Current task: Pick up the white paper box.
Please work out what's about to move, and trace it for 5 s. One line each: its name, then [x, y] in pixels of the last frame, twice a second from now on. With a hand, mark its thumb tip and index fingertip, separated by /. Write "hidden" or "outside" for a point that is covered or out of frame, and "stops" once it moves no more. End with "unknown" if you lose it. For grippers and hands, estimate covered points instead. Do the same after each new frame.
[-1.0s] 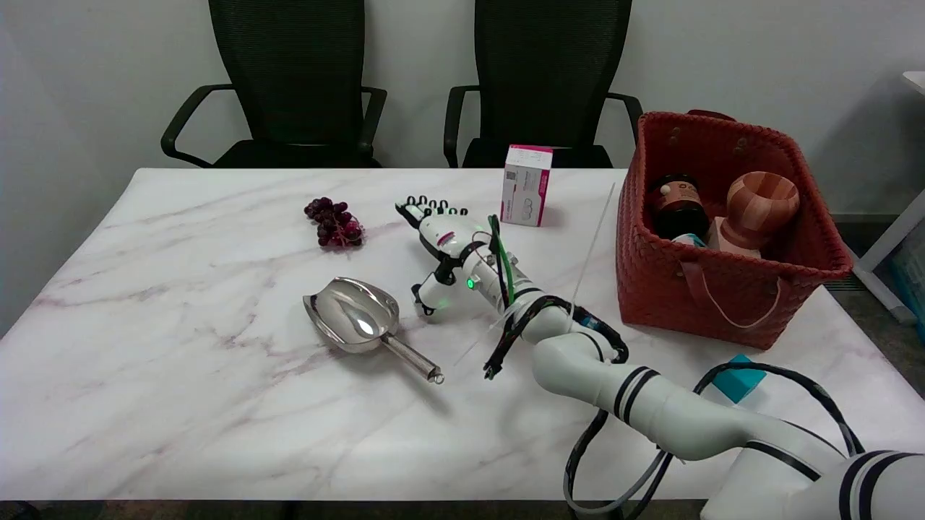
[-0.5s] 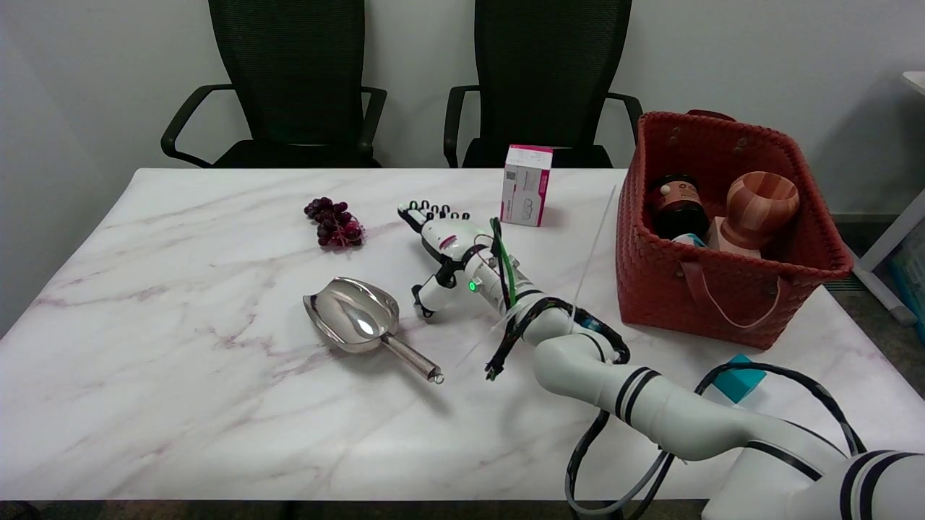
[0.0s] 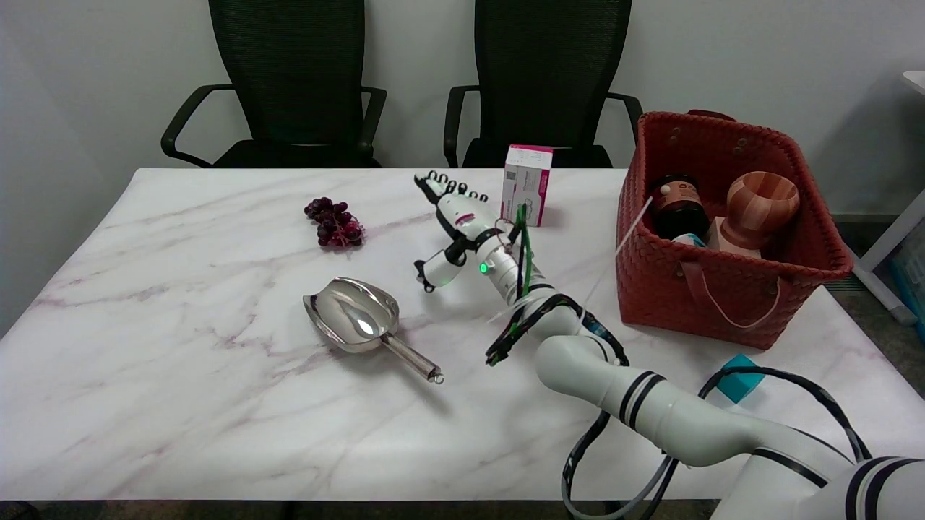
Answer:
five-fingered robot hand: [422, 282]/[416, 179] [415, 227]/[442, 146] [402, 191]/[473, 114] [414, 176]/[495, 107] [426, 161]/[517, 101] [446, 143]/[547, 94] [464, 138]/[564, 98] [477, 137]/[570, 115] [481, 144]/[569, 127] [483, 153]/[567, 137] [485, 161]/[565, 147]

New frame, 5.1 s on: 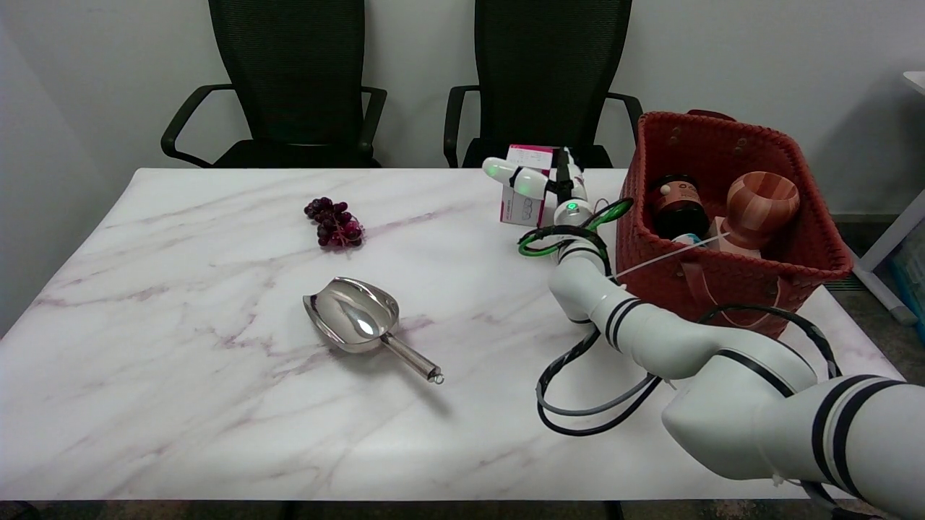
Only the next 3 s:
white and pink paper box: [526, 185] [526, 185] [526, 185] [526, 185] [524, 185] [517, 188] [511, 196]
five-fingered robot hand: [486, 163]/[565, 149] [495, 174]/[569, 161] [501, 175]/[569, 163] [496, 174]/[562, 161] [487, 173]/[554, 159] [486, 173]/[538, 164] [483, 171]/[527, 169]

